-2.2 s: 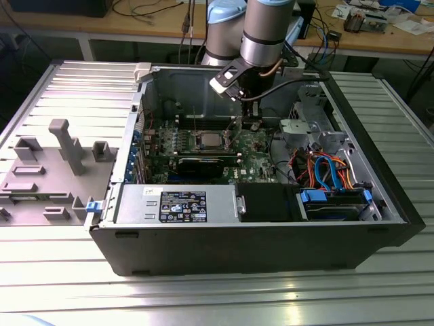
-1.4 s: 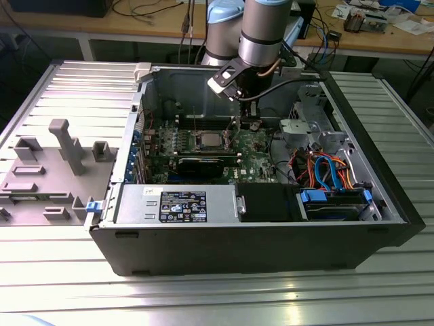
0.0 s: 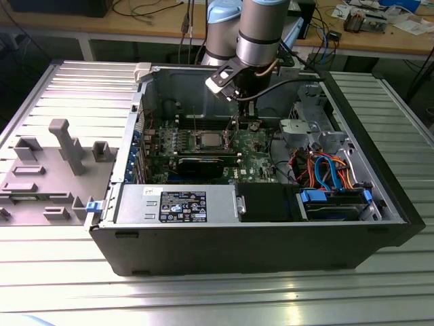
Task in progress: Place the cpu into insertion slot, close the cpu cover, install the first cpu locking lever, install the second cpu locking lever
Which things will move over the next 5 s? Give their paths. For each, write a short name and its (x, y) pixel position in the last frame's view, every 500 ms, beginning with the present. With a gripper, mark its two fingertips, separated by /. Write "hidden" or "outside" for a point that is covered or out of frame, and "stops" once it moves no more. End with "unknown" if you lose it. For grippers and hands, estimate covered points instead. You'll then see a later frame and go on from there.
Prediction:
metal CPU socket cover: (231, 131) (231, 131) (231, 131) (230, 131) (230, 131) (230, 131) (229, 130) (228, 130) (228, 130) (223, 133) (212, 140)
gripper: (243, 128)/(243, 128) (243, 128)/(243, 127) (242, 127)/(242, 127) (242, 127)/(242, 127) (240, 127)/(240, 127) (239, 127)/(239, 127) (238, 127)/(238, 127) (237, 127)/(237, 127) stops

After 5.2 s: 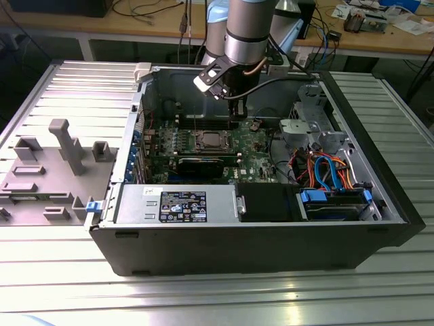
gripper: (233, 127)/(233, 127) (233, 127)/(233, 127) (233, 127)/(233, 127) (230, 128)/(230, 128) (226, 129)/(226, 129) (222, 131)/(222, 131) (221, 131)/(221, 131) (221, 131)/(221, 131) (221, 131)/(221, 131) (216, 132)/(216, 132) (211, 134)/(211, 134)

